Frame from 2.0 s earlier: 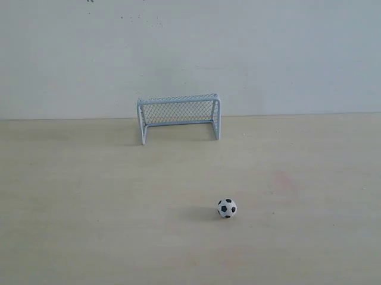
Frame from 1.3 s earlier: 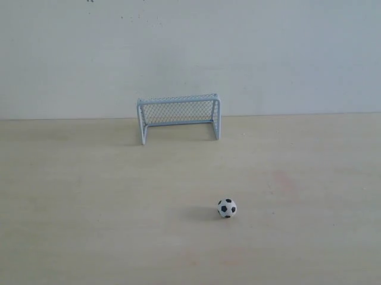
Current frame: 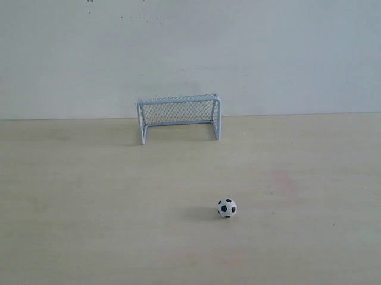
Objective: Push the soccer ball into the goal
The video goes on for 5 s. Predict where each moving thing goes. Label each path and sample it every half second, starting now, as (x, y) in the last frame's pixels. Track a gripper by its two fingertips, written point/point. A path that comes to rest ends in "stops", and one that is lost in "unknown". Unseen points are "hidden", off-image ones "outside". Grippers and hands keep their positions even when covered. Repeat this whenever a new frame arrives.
black and white soccer ball: (227, 208) (227, 208) (227, 208) (227, 208) hidden hidden (227, 208) (218, 192) (190, 143) (164, 134) (139, 152)
robot's right gripper: outside outside (289, 211)/(289, 211) (261, 216)/(261, 216) (254, 235)/(254, 235) (245, 239)/(245, 239) (234, 222)/(234, 222) (247, 232)/(246, 232) (221, 152)/(221, 152) (270, 147)/(270, 147) (368, 180)/(368, 180)

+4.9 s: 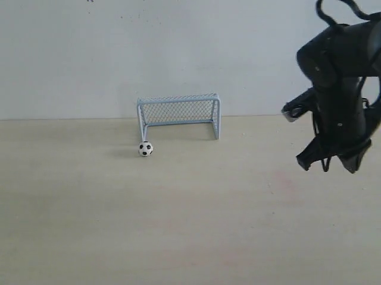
black and white soccer ball: (145, 149) (115, 163) (80, 182) (51, 198) hidden hidden hidden hidden hidden hidden hidden
robot's right gripper: (352, 170)/(352, 170) outside outside outside outside outside outside outside outside outside outside

